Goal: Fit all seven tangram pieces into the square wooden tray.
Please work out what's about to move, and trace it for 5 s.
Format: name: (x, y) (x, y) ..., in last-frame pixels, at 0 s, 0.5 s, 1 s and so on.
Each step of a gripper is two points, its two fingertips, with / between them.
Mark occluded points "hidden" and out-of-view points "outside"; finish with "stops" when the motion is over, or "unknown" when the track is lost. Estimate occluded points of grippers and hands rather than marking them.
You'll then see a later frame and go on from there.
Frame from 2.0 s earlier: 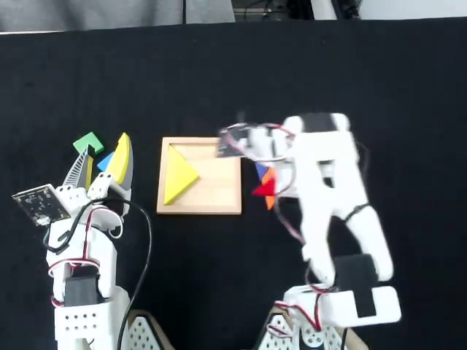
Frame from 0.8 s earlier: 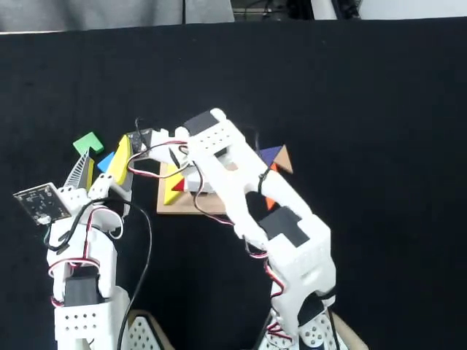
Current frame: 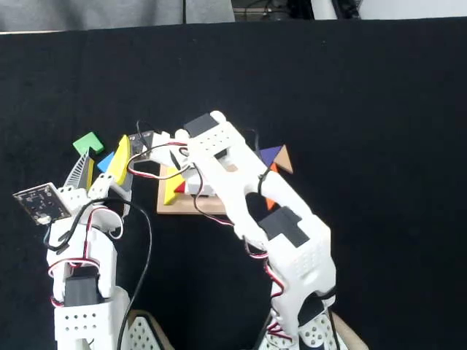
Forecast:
square wooden tray: (200, 176) (200, 176) (200, 176) (200, 176) (200, 176) (198, 176) (197, 177) (197, 177) (201, 177) (207, 177) (210, 176)
large yellow triangle: (179, 175) (179, 175) (179, 175) (179, 175) (178, 175) (177, 174) (176, 174) (175, 174) (179, 175) (185, 176) (188, 177)
large red triangle: (206, 181) (207, 181) (207, 181) (206, 187) (202, 193) (197, 194) (194, 195) (194, 195) (199, 195) (205, 195) (210, 194)
right gripper: (208, 194)/(207, 159) (216, 181)/(232, 154) (220, 174)/(247, 153) (221, 179)/(246, 157) (220, 186)/(245, 163) (216, 189)/(243, 166) (211, 187)/(239, 166) (207, 184)/(235, 164) (218, 182)/(245, 163) (232, 181)/(259, 162) (245, 172)/(273, 155)

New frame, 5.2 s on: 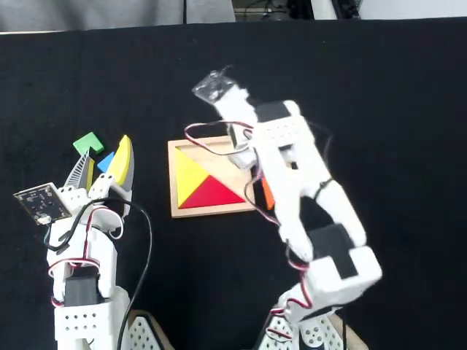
square wooden tray: (211, 176) (211, 176) (211, 176) (211, 176) (211, 176) (211, 176) (211, 176) (210, 176) (208, 178) (195, 186) (192, 188)
large yellow triangle: (189, 177) (189, 177) (189, 177) (189, 177) (189, 177) (189, 177) (189, 177) (189, 177) (186, 179) (173, 189) (170, 192)
large red triangle: (211, 194) (211, 194) (211, 194) (211, 194) (211, 194) (211, 194) (211, 194) (211, 194) (209, 196) (198, 204) (196, 206)
left gripper: (89, 149)/(125, 135) (71, 146)/(109, 133) (98, 166)/(140, 160) (92, 164)/(131, 162) (78, 156)/(111, 159) (66, 148)/(94, 156) (73, 149)/(104, 137) (84, 156)/(122, 133) (90, 159)/(131, 133) stops
right gripper: (250, 167)/(279, 151) (258, 160)/(290, 149) (265, 155)/(297, 147) (266, 155)/(298, 147) (266, 155)/(298, 147) (267, 153)/(300, 146) (268, 155)/(300, 148) (257, 151)/(289, 141) (249, 151)/(281, 140) (250, 158)/(282, 148) (241, 173)/(272, 159)

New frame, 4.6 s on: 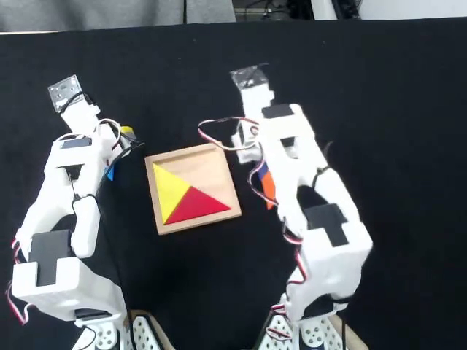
square wooden tray: (192, 188) (192, 188) (184, 192) stops
large yellow triangle: (170, 192) (170, 192) (162, 193) stops
large red triangle: (196, 206) (196, 206) (185, 211) (180, 212) stops
purple triangle: (266, 160) hidden (266, 160) (266, 160) (266, 160) (265, 159) (263, 158) (255, 159) (248, 161) stops
right gripper: (250, 160)/(282, 149) (239, 176)/(270, 162) (245, 173)/(276, 158) (266, 160)/(298, 151) (273, 155)/(306, 149) (277, 155)/(310, 149) (281, 152)/(313, 147) (266, 151)/(299, 144) (258, 154)/(290, 144) (252, 156)/(285, 144) (244, 158)/(276, 144)

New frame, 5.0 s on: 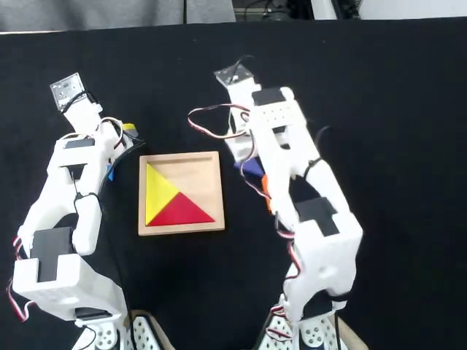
purple triangle: (248, 161) (248, 161) (247, 160) (254, 175) stops
orange parallelogram: (272, 186) (272, 186) (272, 186) (272, 187) (274, 194) stops
small brown triangle: hidden (288, 168) (288, 168) (291, 168) (301, 169) hidden (301, 169) hidden hidden hidden hidden
right gripper: (244, 158)/(276, 144) (238, 141)/(269, 128) (240, 141)/(269, 127) (264, 153)/(290, 136) (276, 173)/(298, 154) (267, 185)/(284, 160) (260, 191)/(268, 161) (258, 194)/(263, 162) (258, 194)/(260, 162) (260, 190)/(261, 162) (260, 189)/(259, 164)

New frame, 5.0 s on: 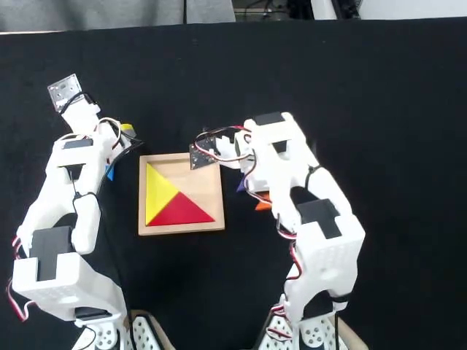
purple triangle: (254, 177) (253, 179) (252, 180) hidden (202, 154) (201, 157) (195, 160) (195, 163) (198, 166) hidden hidden
left gripper: (91, 157)/(132, 129) (91, 157)/(132, 129) (89, 158)/(129, 129) (84, 159)/(122, 129) (77, 160)/(112, 128) stops
right gripper: (260, 189)/(259, 164) (258, 187)/(255, 166) (253, 180)/(257, 162) (237, 166)/(252, 151) (201, 164)/(215, 147) (199, 168)/(214, 150) (193, 171)/(208, 154) (193, 172)/(208, 156) (195, 174)/(211, 158) stops

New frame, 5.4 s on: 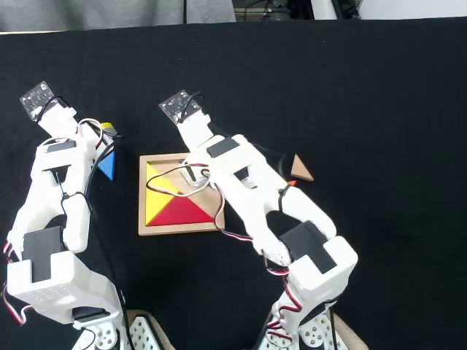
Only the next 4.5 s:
left gripper: (77, 160)/(112, 128) (77, 160)/(112, 128) (77, 160)/(112, 128) (77, 160)/(112, 128) (77, 160)/(112, 128) (77, 160)/(112, 128) (76, 160)/(110, 128) (71, 160)/(101, 129) (56, 150)/(86, 132) (86, 173)/(106, 174)
right gripper: (196, 175)/(213, 158) (195, 177)/(216, 159) (193, 180)/(219, 158) (193, 176)/(230, 152) (203, 165)/(253, 140) (212, 172)/(280, 137) (227, 163)/(301, 135) (256, 141)/(304, 138) (262, 140)/(307, 146) (275, 147)/(315, 153)

